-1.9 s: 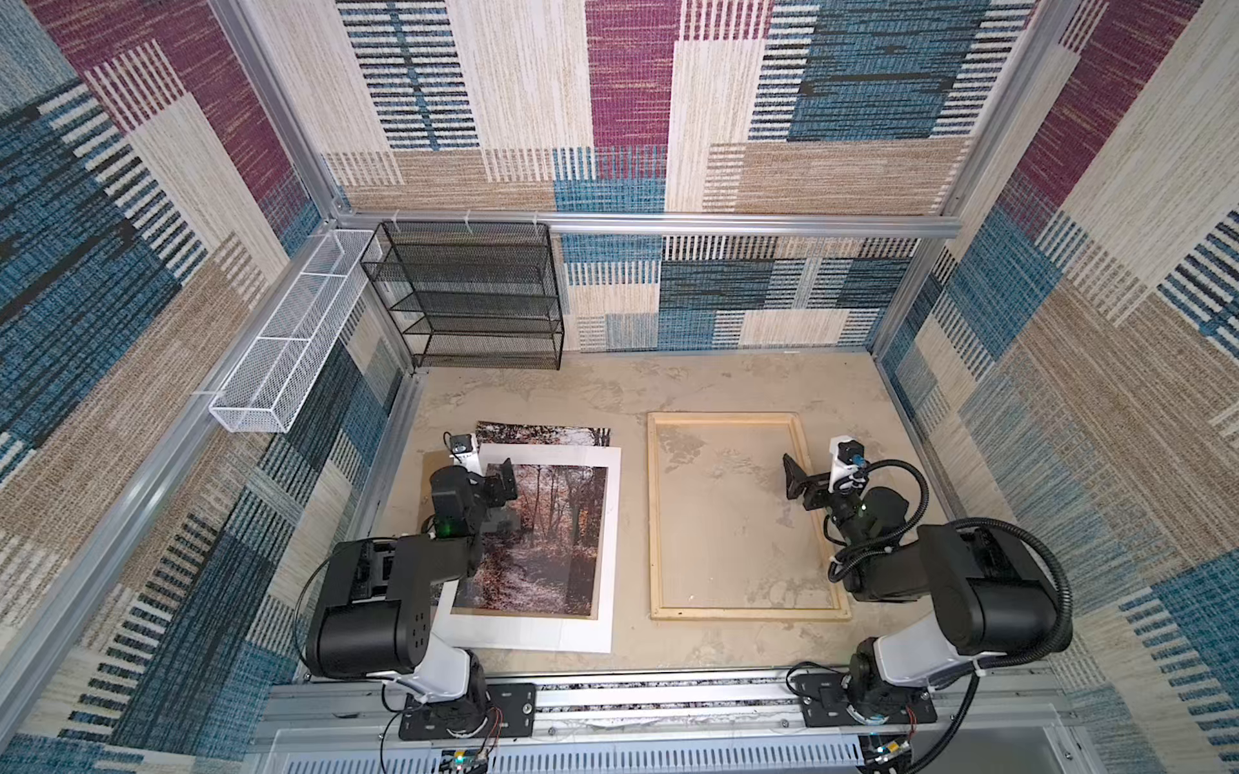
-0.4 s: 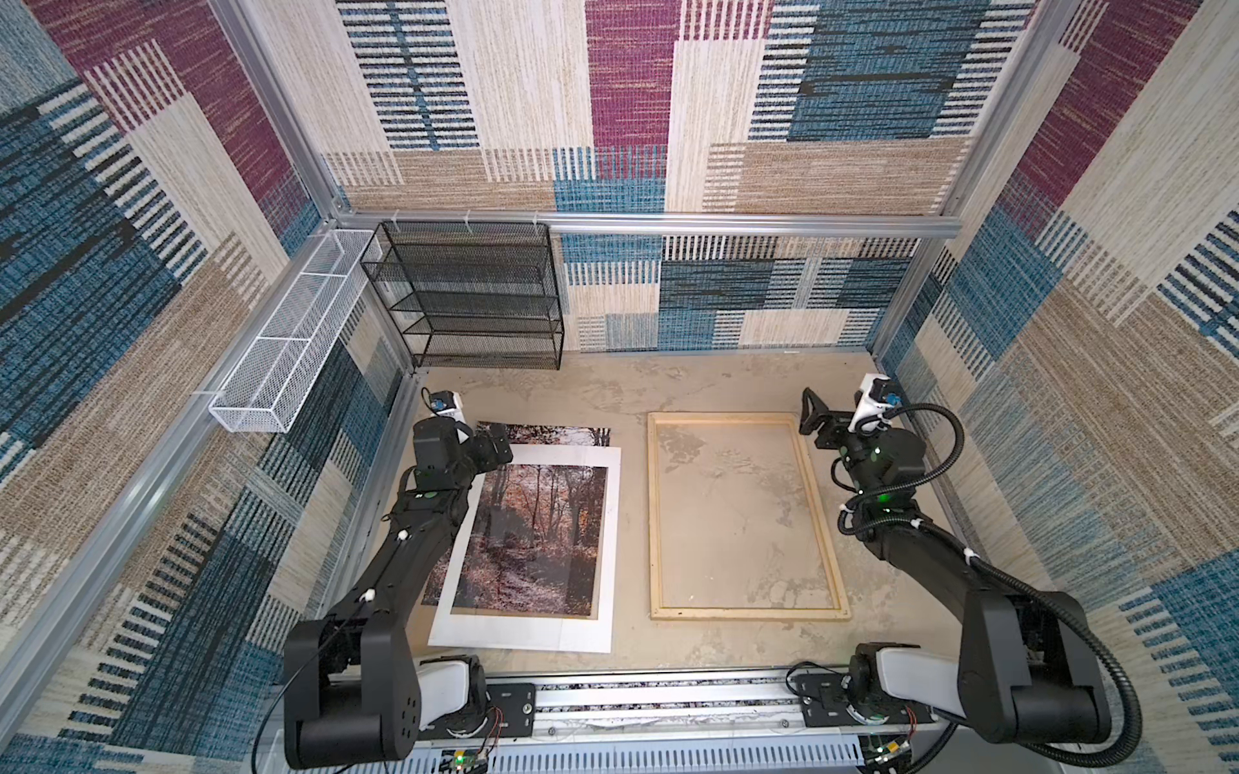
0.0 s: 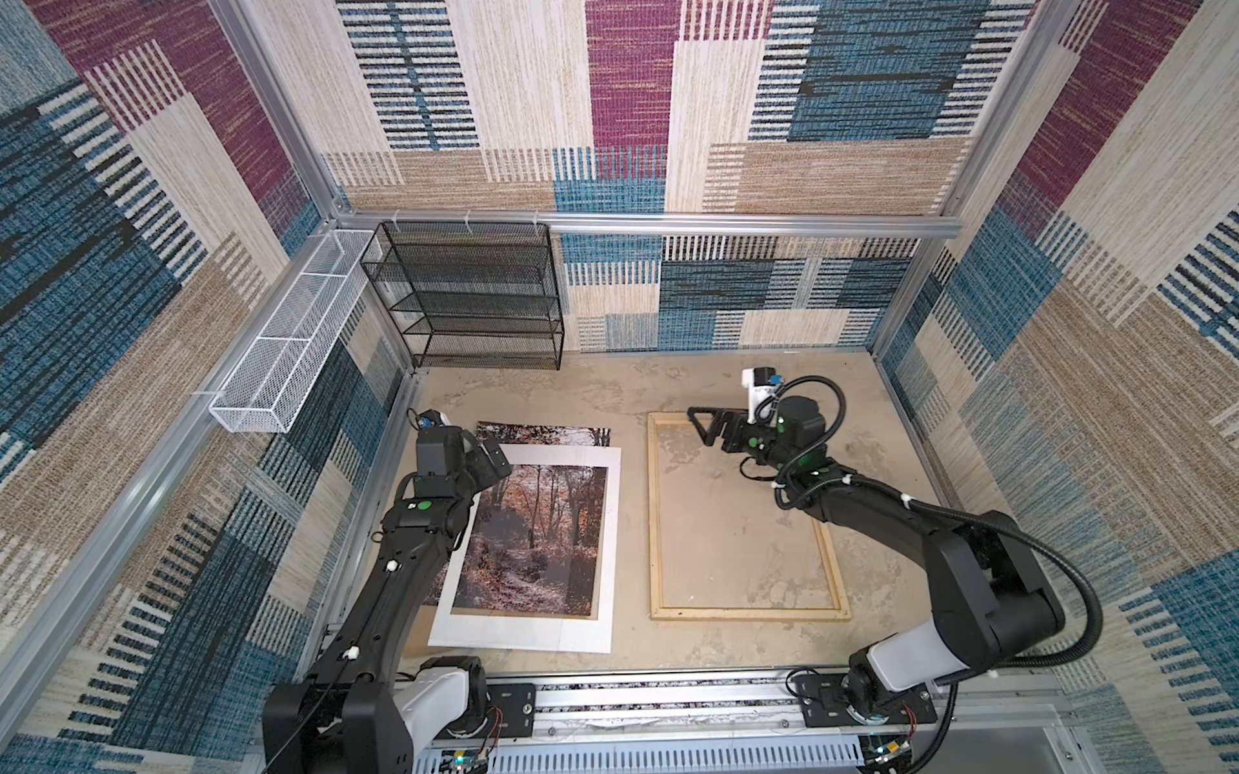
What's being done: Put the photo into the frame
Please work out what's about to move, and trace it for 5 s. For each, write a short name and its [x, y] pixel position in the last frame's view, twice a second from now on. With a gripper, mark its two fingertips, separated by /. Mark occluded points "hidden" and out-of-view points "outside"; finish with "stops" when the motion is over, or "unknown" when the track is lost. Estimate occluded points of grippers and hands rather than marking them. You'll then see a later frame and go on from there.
robot's left gripper: [449, 472]/[495, 449] [410, 497]/[457, 473] [433, 485]/[474, 465] [438, 491]/[477, 473] [439, 492]/[477, 474] [440, 492]/[477, 474] [441, 491]/[477, 473] [441, 490]/[477, 473] [445, 480]/[479, 464] [445, 479]/[479, 462] [455, 480]/[489, 463]
robot's right gripper: [690, 409]/[720, 411] [605, 449]/[626, 451] [584, 474]/[604, 477] [576, 483]/[597, 488] [564, 489]/[587, 496] [557, 484]/[579, 494] [562, 490]/[576, 498] [563, 488]/[571, 493] [558, 480]/[564, 484] [556, 478]/[559, 480] [558, 470]/[558, 470]

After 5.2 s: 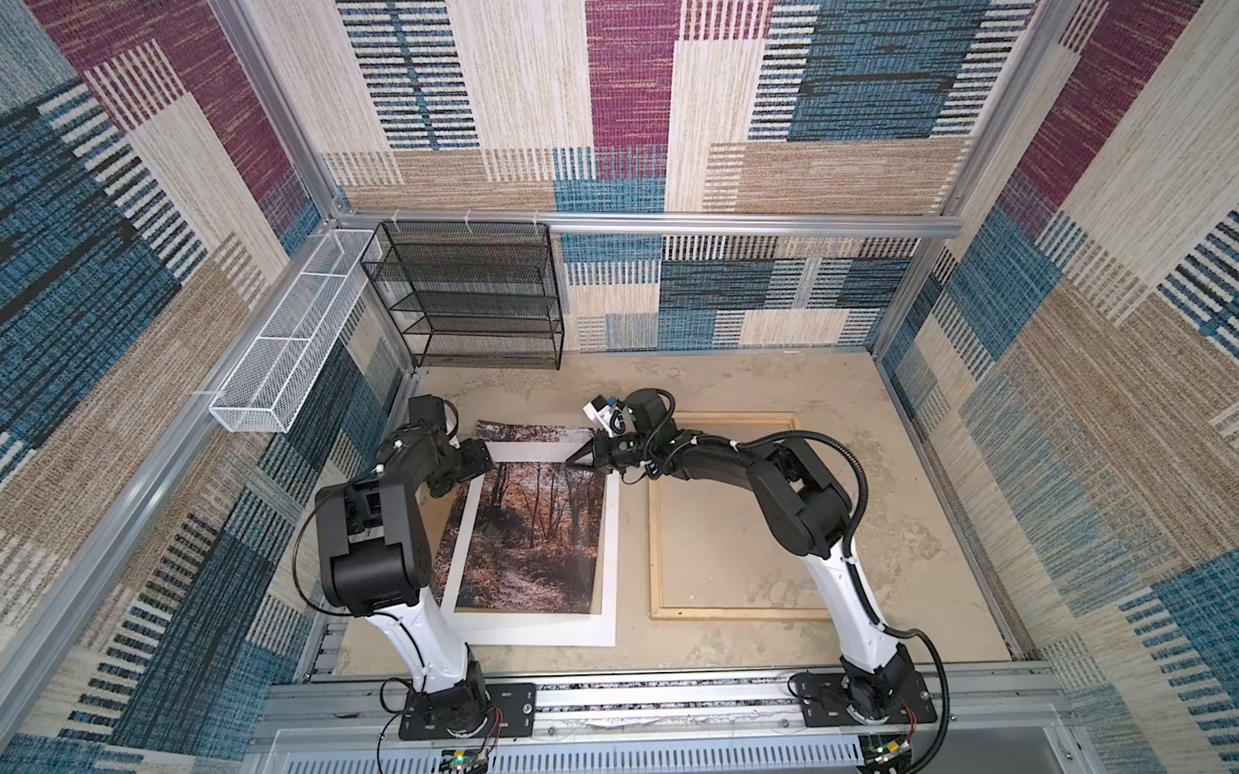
clear acrylic sheet: [538, 532] [552, 526] [582, 518] [641, 518] [685, 520] [699, 520] [707, 519] [716, 519] [724, 518] [733, 516] [740, 513]
robot's left gripper: [456, 483]/[490, 465] [449, 471]/[484, 451] [455, 465]/[491, 446] [523, 460]/[557, 448] [579, 473]/[612, 464] [602, 492]/[634, 485] [617, 498]/[649, 491] [625, 515]/[654, 508] [636, 511]/[664, 504] [651, 515]/[680, 510] [660, 519]/[690, 514]
robot's right gripper: [568, 461]/[568, 461] [584, 448]/[584, 448] [623, 431]/[623, 431] [695, 434]/[695, 434] [734, 445]/[734, 445] [737, 445]/[737, 445] [740, 446]/[748, 451] [748, 456]/[758, 463] [756, 452]/[769, 459] [773, 457]/[786, 464] [782, 456]/[794, 462]

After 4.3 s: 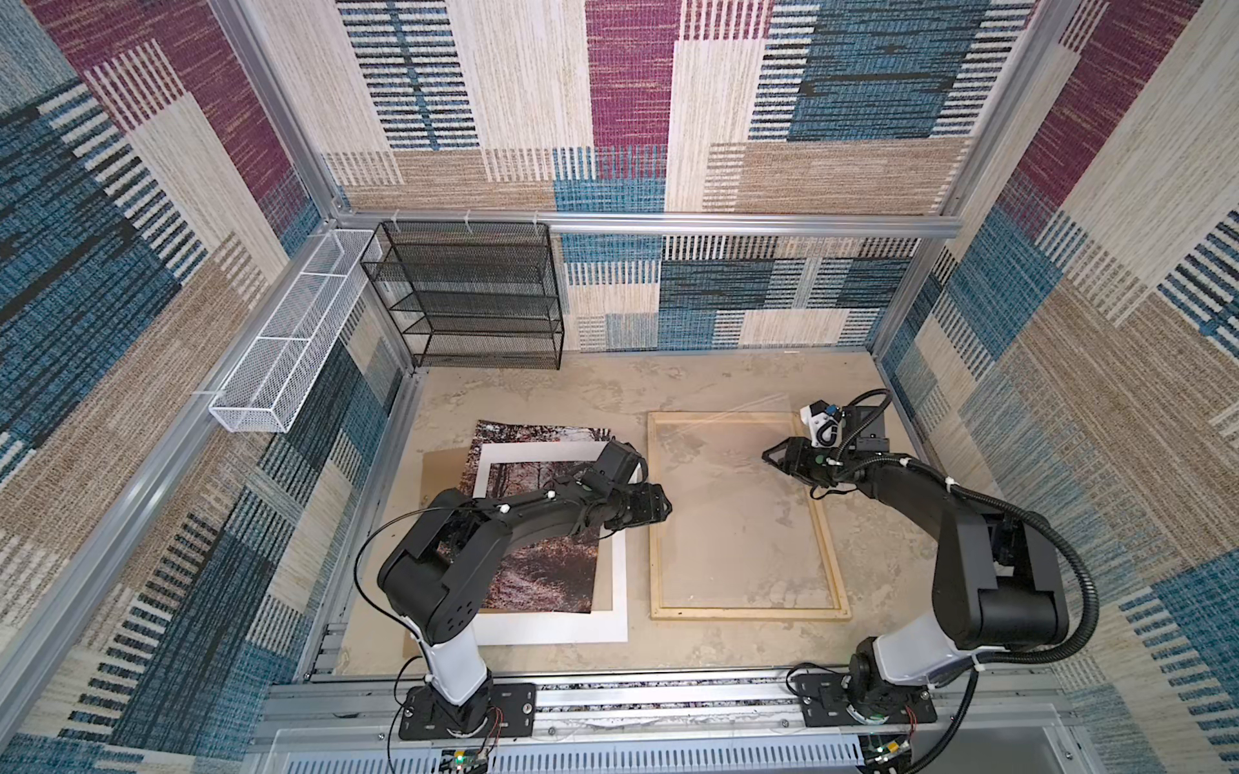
clear acrylic sheet: [730, 517] [737, 514] [744, 512] [747, 511] [748, 510] [749, 510] [749, 511] [745, 511] [736, 491] [729, 470] [728, 468]
light wooden frame: [738, 511] [741, 512] [745, 512] [747, 513] [747, 513] [747, 513] [747, 513] [741, 513] [732, 487] [726, 460] [726, 460]
robot's left gripper: [643, 515]/[671, 508] [659, 518]/[688, 513] [656, 517]/[687, 512] [649, 515]/[678, 513] [648, 520]/[677, 517] [651, 518]/[678, 516] [650, 519]/[671, 518] [651, 516]/[663, 515] [640, 490]/[648, 489] [641, 474]/[648, 473] [644, 473]/[651, 471]
robot's right gripper: [763, 455]/[777, 462] [782, 454]/[794, 460] [784, 457]/[792, 462] [785, 450]/[789, 452] [787, 446]/[788, 446] [792, 449]/[793, 449] [796, 453]/[797, 453] [800, 452]/[800, 453] [794, 445]/[794, 445] [783, 441]/[788, 445] [783, 438]/[784, 438]

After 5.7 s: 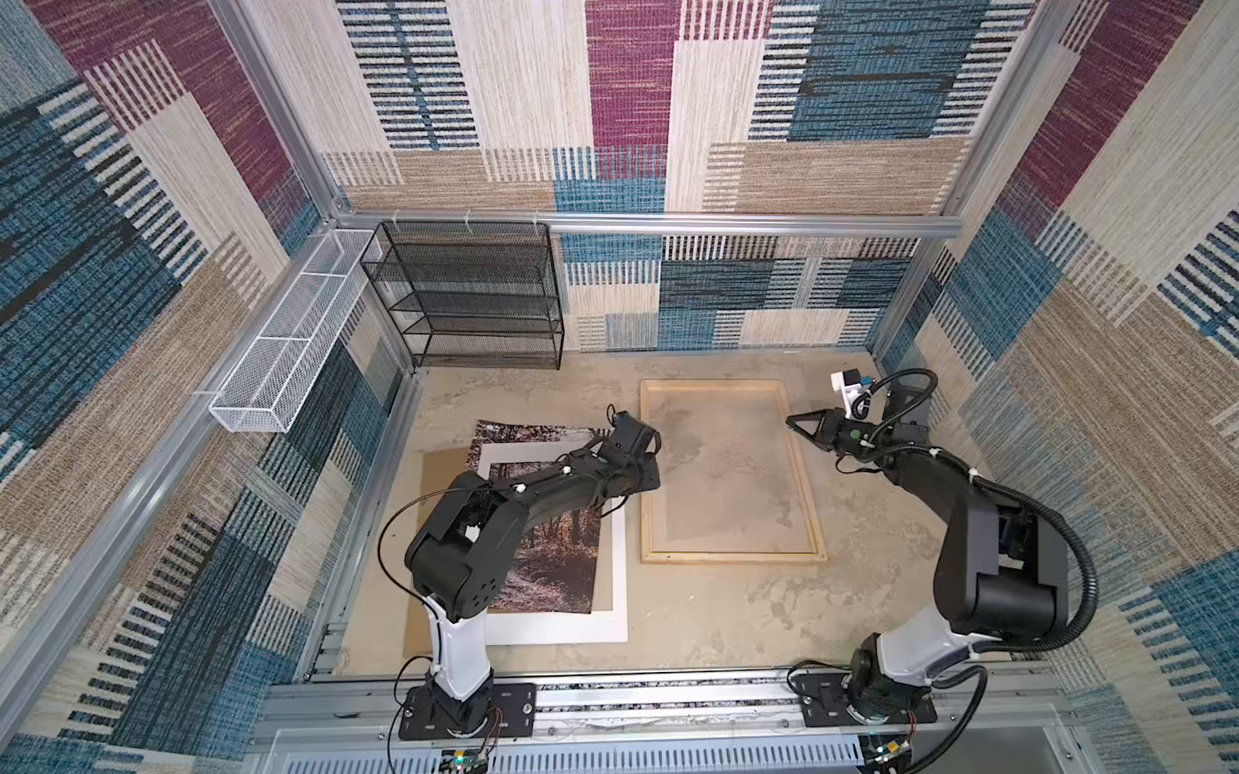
robot's left gripper: [637, 475]/[655, 472] [625, 463]/[645, 460] [602, 468]/[622, 465] [599, 472]/[619, 467] [605, 473]/[625, 469] [622, 478]/[640, 475] [627, 479]/[645, 476] stops
robot's right gripper: [788, 419]/[788, 419] [791, 409]/[791, 410] [784, 401]/[784, 401] [768, 421]/[768, 421] [762, 440]/[762, 440] [768, 443]/[768, 444] [775, 448]/[775, 448] [778, 452]/[778, 453] stops

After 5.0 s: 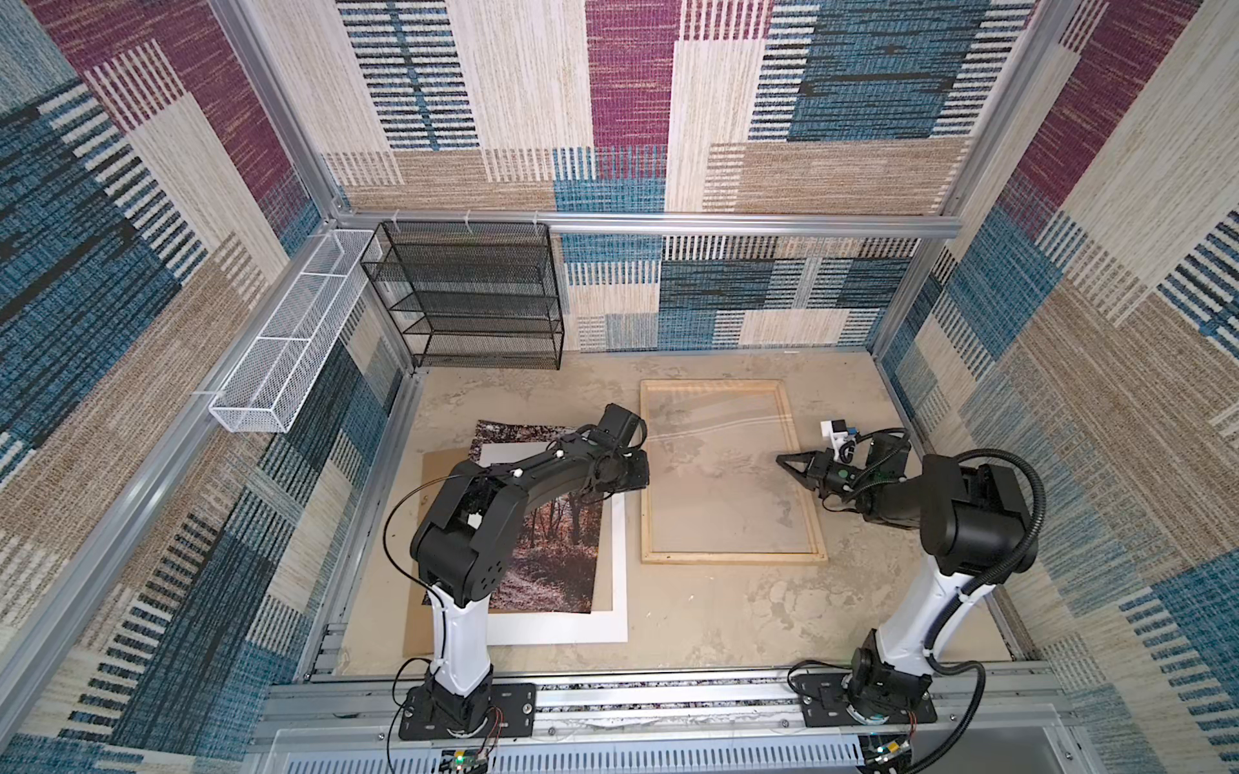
robot's left gripper: [635, 480]/[647, 478] [637, 482]/[646, 480] [637, 483]/[649, 481] [637, 483]/[648, 481] [636, 485]/[647, 483] [637, 484]/[648, 482] [641, 486]/[650, 485] [642, 488]/[651, 487] [644, 490]/[652, 489] [642, 458]/[660, 456] [631, 419]/[650, 417]

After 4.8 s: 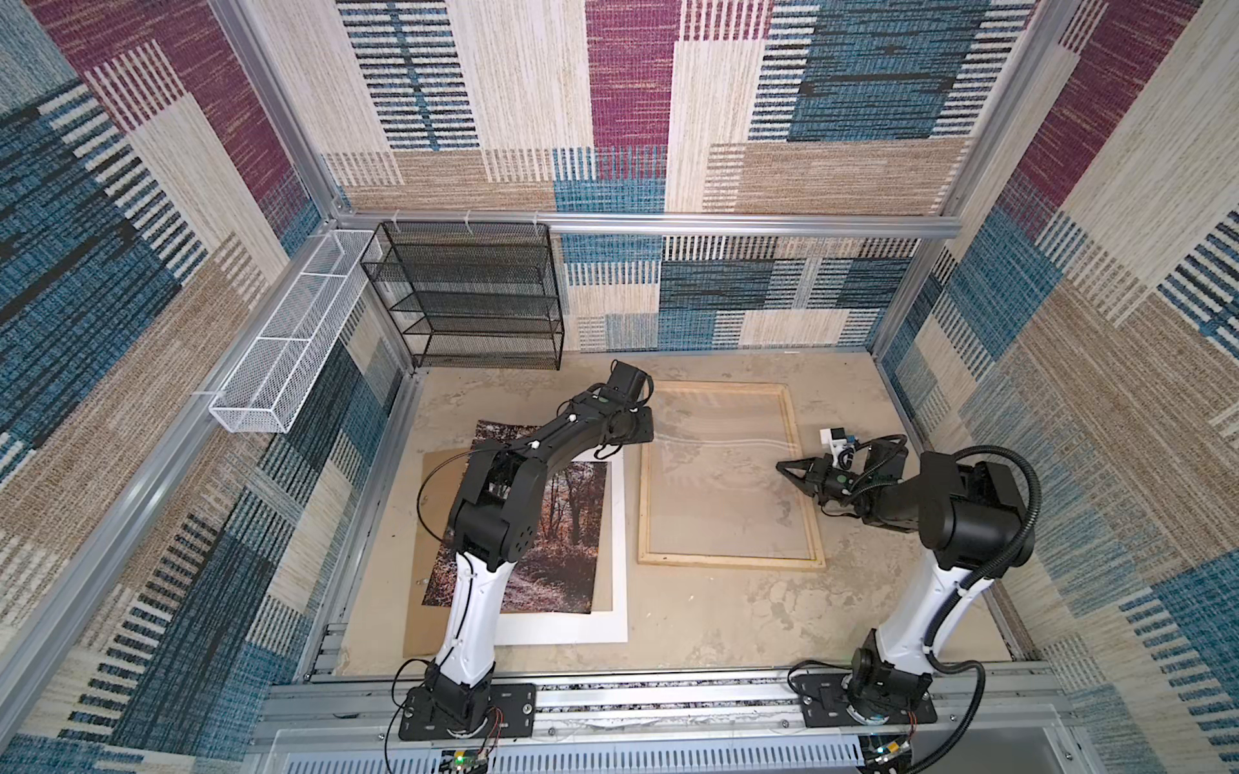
robot's left gripper: [632, 431]/[650, 429] [636, 406]/[655, 403] [635, 401]/[652, 400] [637, 404]/[656, 406] [636, 406]/[656, 408] [622, 392]/[644, 394] [613, 423]/[634, 425] [625, 437]/[646, 438] [625, 442]/[646, 444] [627, 449]/[646, 450] [636, 460]/[654, 461]
robot's right gripper: [777, 465]/[777, 465] [777, 464]/[777, 465] [777, 464]/[777, 464] [778, 463]/[778, 463] [778, 463]/[778, 463] [778, 461]/[779, 463] [779, 455]/[783, 464] [783, 453]/[790, 462] [795, 448]/[806, 457] [802, 452]/[814, 462] [794, 458]/[805, 467]

